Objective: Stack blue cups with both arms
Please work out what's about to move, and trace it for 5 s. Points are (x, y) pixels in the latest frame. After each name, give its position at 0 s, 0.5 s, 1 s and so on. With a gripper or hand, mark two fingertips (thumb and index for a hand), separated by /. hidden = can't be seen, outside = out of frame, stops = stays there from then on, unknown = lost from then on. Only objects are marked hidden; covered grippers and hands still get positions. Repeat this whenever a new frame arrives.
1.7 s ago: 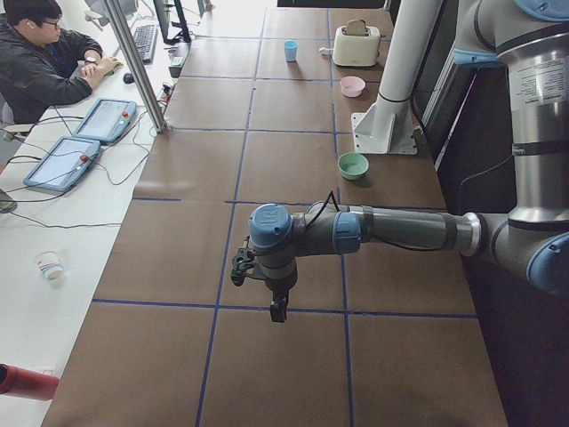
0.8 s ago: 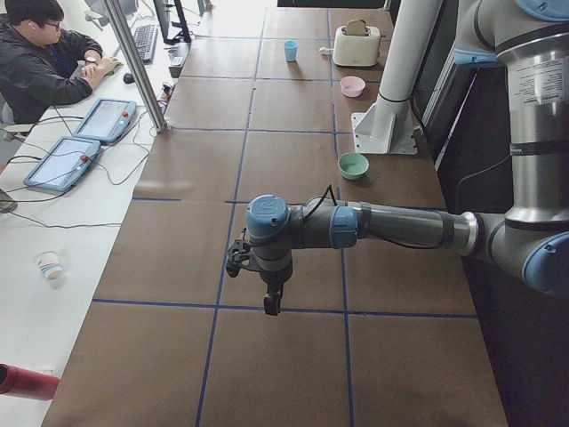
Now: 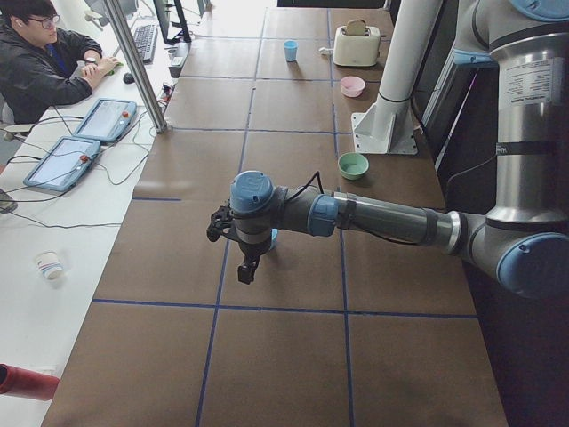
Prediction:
light blue cup: (268, 238) (268, 238) (268, 238) (266, 234) (260, 219) (254, 205) (256, 163) (263, 127) (273, 126) (283, 125) (283, 125)
hand on the left: (113, 61)/(119, 62) (92, 39)/(97, 38) (65, 27)/(71, 22) (41, 23)/(50, 13) stops
hand on the right: (84, 68)/(87, 76) (83, 71)/(86, 80) (81, 71)/(82, 79) (78, 69)/(77, 75) stops
robot's left gripper: (253, 274)/(265, 246) (257, 263)/(262, 237) (259, 256)/(261, 232) (263, 259)/(265, 237) (264, 251)/(264, 247) (256, 225)/(256, 224) (248, 166)/(248, 165) (266, 135)/(266, 135) (281, 131)/(281, 130) (282, 132)/(282, 123) (270, 127)/(273, 112)

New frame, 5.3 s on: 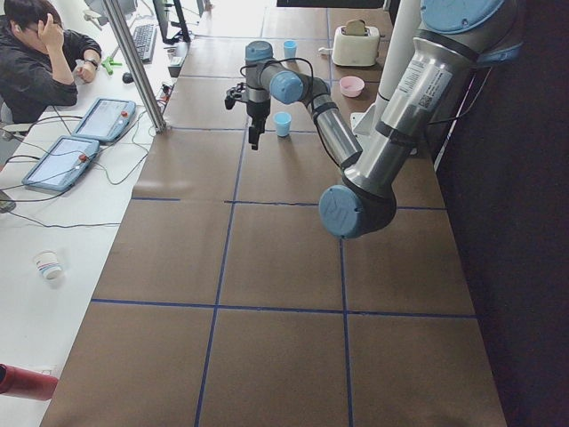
light blue cup: (291, 51) (291, 51) (291, 51) (291, 51) (291, 51) (291, 51) (291, 51) (290, 51) (276, 57) (274, 78) (275, 94)
robot's left gripper: (257, 148)/(262, 132) (223, 218)/(237, 197) (233, 304)/(247, 272) (246, 320)/(258, 287) (247, 321)/(260, 288) (248, 321)/(260, 288) (247, 321)/(260, 288) (247, 321)/(260, 288) (247, 316)/(257, 283) stops
robot's right gripper: (292, 8)/(288, 2) (286, 11)/(284, 5) (286, 25)/(287, 19) (291, 40)/(291, 33) (292, 47)/(291, 40) (295, 53)/(293, 46) (292, 57)/(292, 53) (291, 54)/(291, 53) (278, 57)/(278, 57) (277, 84)/(277, 84) (278, 103)/(279, 102)

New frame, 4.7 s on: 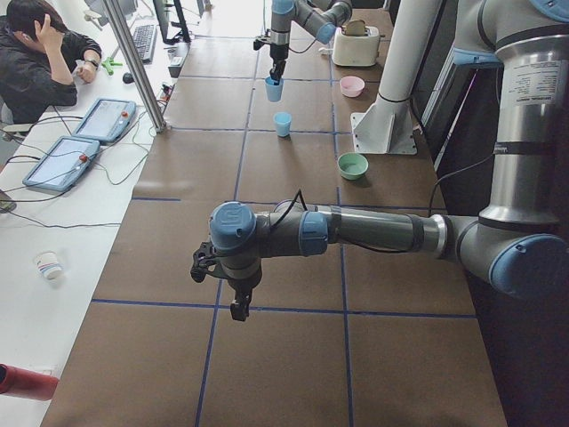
light blue cup: (274, 89) (277, 99) (280, 110) (283, 120) stops
hand on the left: (37, 25)/(46, 15) (54, 29)/(63, 22) (72, 34)/(79, 28) (89, 38)/(96, 34) (90, 38)/(97, 35) (90, 38)/(98, 35) (85, 36)/(91, 33) (71, 34)/(75, 30) (56, 32)/(59, 27) (47, 31)/(49, 26) (48, 33)/(50, 28)
hand on the right: (77, 69)/(76, 75) (81, 70)/(79, 76) (84, 71)/(83, 78) (87, 71)/(87, 79) (87, 71)/(87, 79) (87, 71)/(87, 79) (86, 71)/(86, 79) (83, 70)/(82, 77) (80, 70)/(79, 76) stops
robot's left gripper: (247, 315)/(256, 281) (251, 318)/(259, 284) (252, 318)/(260, 285) (252, 318)/(260, 285) (253, 321)/(261, 287) (249, 320)/(258, 287) (248, 320)/(258, 287) (248, 319)/(258, 286) (253, 323)/(263, 290) stops
robot's right gripper: (277, 95)/(278, 95) (280, 104)/(280, 104) (284, 107)/(285, 106) (284, 110)/(290, 102) (274, 92)/(279, 82) (260, 52)/(261, 44) (277, 24)/(274, 17) (300, 11)/(297, 4) stops

